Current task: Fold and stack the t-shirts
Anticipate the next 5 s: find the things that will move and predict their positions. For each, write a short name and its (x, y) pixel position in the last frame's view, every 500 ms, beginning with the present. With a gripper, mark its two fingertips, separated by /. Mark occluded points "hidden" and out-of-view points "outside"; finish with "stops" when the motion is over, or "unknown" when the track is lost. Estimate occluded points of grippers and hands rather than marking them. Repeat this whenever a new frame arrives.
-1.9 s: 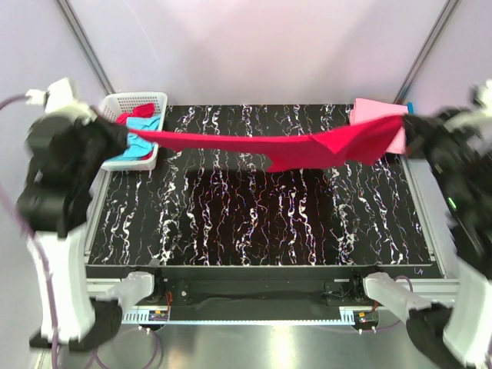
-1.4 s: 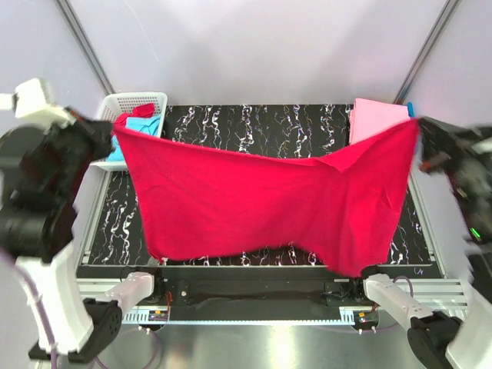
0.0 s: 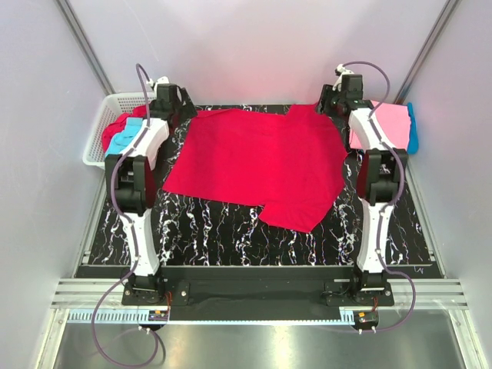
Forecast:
red t-shirt: (261, 163) (261, 163) (261, 163) (260, 164) (258, 174) (256, 189) (255, 194) stops
left gripper: (197, 115)/(183, 123) (210, 163)/(187, 171) (211, 177)/(186, 184) (209, 185)/(185, 192) (208, 204)/(184, 211) (202, 230)/(177, 239) (196, 213)/(174, 223) (191, 176)/(174, 187) (190, 152)/(178, 163) (190, 146)/(179, 156) (182, 147)/(170, 156)
right gripper: (317, 111)/(332, 116) (295, 179)/(321, 182) (294, 187)/(320, 191) (295, 196)/(320, 198) (297, 206)/(322, 209) (302, 221)/(328, 224) (303, 209)/(330, 214) (301, 185)/(329, 192) (296, 176)/(324, 181) (293, 177)/(320, 181) (292, 178)/(319, 181)

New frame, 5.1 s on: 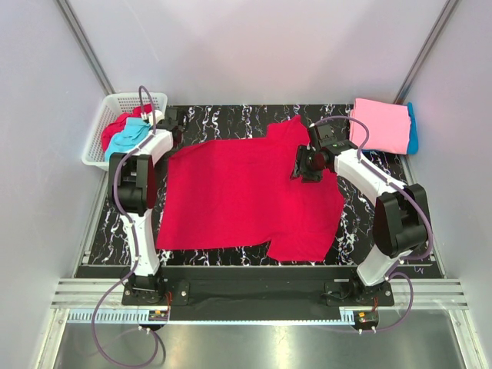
right gripper: (292, 178)/(319, 181) (293, 178)/(320, 181) (293, 177)/(321, 181) (294, 176)/(322, 179) (295, 175)/(322, 179) (297, 174)/(324, 178) (298, 165)/(324, 170) (304, 136)/(327, 142) (301, 123)/(322, 129) (297, 123)/(317, 128) (299, 119)/(318, 125)

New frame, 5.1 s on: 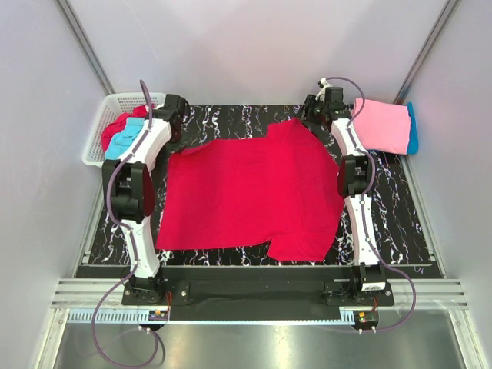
red t-shirt: (255, 194) (255, 194) (255, 194) (255, 194) (255, 195) (255, 198) (255, 204) (256, 210) stops
left gripper: (184, 147)/(171, 152) (184, 144)/(171, 150) (183, 145)/(171, 151) (183, 147)/(172, 152) (179, 150)/(173, 153) (174, 160)/(170, 162) (169, 176)/(166, 177) (165, 183)/(162, 185) (173, 192)/(164, 200) (193, 183)/(178, 192) (218, 180)/(203, 183)
right gripper: (300, 118)/(318, 125) (300, 116)/(319, 122) (298, 117)/(317, 124) (299, 121)/(315, 127) (306, 123)/(313, 126) (313, 135)/(316, 137) (318, 156)/(321, 159) (328, 176)/(332, 179) (328, 191)/(338, 197) (319, 192)/(337, 197) (298, 171)/(320, 176)

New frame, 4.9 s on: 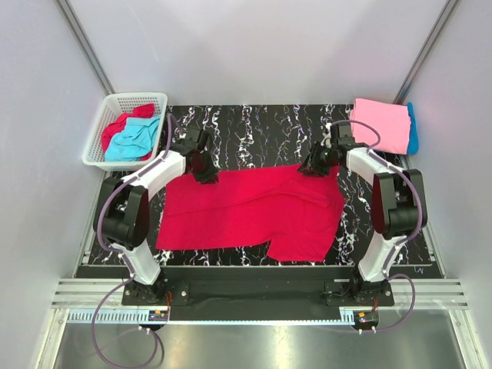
left gripper: (218, 180)/(202, 183) (221, 181)/(205, 183) (223, 182)/(206, 183) (222, 185)/(205, 186) (250, 172)/(231, 174) (283, 173)/(262, 175) (293, 178)/(273, 178) (290, 183)/(274, 182) (287, 194)/(271, 191) (286, 203)/(269, 199) (282, 218)/(265, 213)
right gripper: (299, 170)/(321, 175) (291, 178)/(312, 180) (289, 182)/(310, 181) (292, 192)/(316, 193) (300, 194)/(324, 198) (312, 197)/(335, 203) (318, 201)/(341, 207) stops

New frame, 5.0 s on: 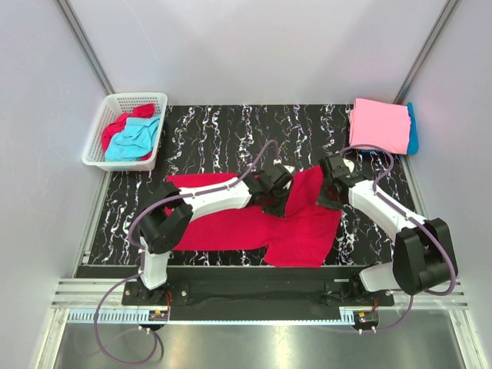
red t-shirt: (254, 214) (252, 218) (252, 218) (252, 217) (254, 212) (256, 202) (257, 190) (258, 172) stops
left gripper: (283, 217)/(266, 212) (266, 231)/(251, 225) (238, 207)/(220, 207) (221, 198)/(203, 201) (213, 191)/(196, 196) (213, 178)/(197, 183) (214, 163)/(199, 168) (213, 149)/(198, 154) (201, 135)/(186, 141) (186, 170)/(170, 181) (175, 191)/(160, 205)
right gripper: (317, 204)/(340, 210) (313, 196)/(338, 202) (304, 190)/(325, 194) (302, 186)/(323, 190) (310, 179)/(330, 183) (314, 171)/(333, 175) (313, 163)/(332, 166) (318, 147)/(335, 150) (333, 133)/(348, 135) (329, 172)/(348, 179) (321, 199)/(344, 210)

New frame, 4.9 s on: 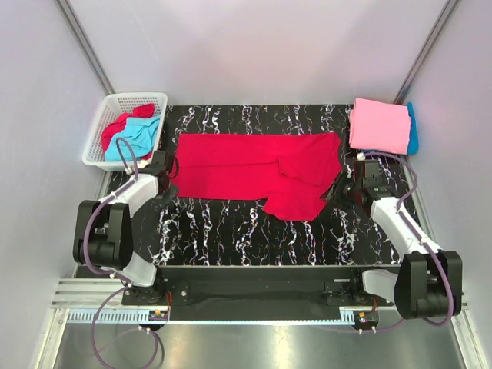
left gripper: (177, 191)/(161, 204) (166, 192)/(152, 210) (170, 188)/(157, 209) (168, 189)/(160, 201) (168, 186)/(161, 196) (166, 182)/(163, 187) (166, 178)/(165, 181) stops
right gripper: (322, 198)/(344, 209) (317, 205)/(339, 215) (315, 207)/(338, 216) (316, 208)/(339, 219) (318, 213)/(340, 227) (315, 218)/(335, 231) (314, 212)/(330, 222) (320, 205)/(332, 212) (322, 203)/(334, 211) (318, 214)/(337, 228) (318, 226)/(337, 238)

